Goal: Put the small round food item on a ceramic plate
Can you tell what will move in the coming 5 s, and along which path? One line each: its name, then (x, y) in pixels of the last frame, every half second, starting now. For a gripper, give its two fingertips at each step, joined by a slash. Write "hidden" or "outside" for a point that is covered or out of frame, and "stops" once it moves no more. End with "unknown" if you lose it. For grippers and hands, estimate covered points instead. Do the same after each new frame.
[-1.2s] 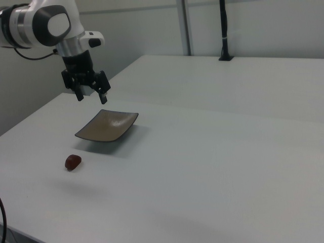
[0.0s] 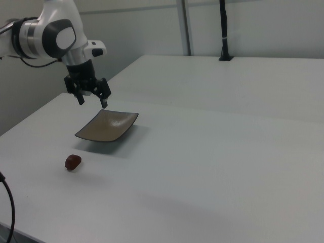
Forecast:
small round brown food item: (73, 162) (73, 162) (73, 162) (73, 162) (73, 162) (74, 162) (75, 157) (75, 143) (77, 127) (82, 109) (92, 115)
black two-finger gripper: (82, 104)/(105, 107) (75, 119)/(95, 124) (68, 135)/(86, 140) (63, 148)/(80, 154) (64, 157)/(81, 161) (67, 161)/(79, 164) (70, 159)/(78, 161) (70, 144)/(77, 147) (72, 129)/(78, 132) (76, 110)/(83, 114) (87, 116)/(93, 119)

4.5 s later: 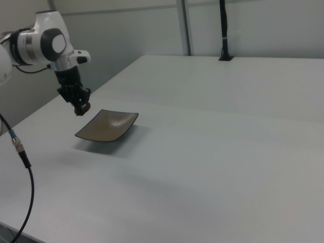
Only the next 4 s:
small round brown food item: (83, 108) (93, 115) (103, 122) (109, 126) (110, 127) stops
black two-finger gripper: (76, 109)/(83, 113) (88, 116)/(94, 120) (99, 123)/(105, 126) (102, 127)/(112, 129) (97, 126)/(113, 128) (92, 115)/(112, 118) (87, 97)/(107, 101) (83, 88)/(104, 92) (87, 92)/(109, 97)

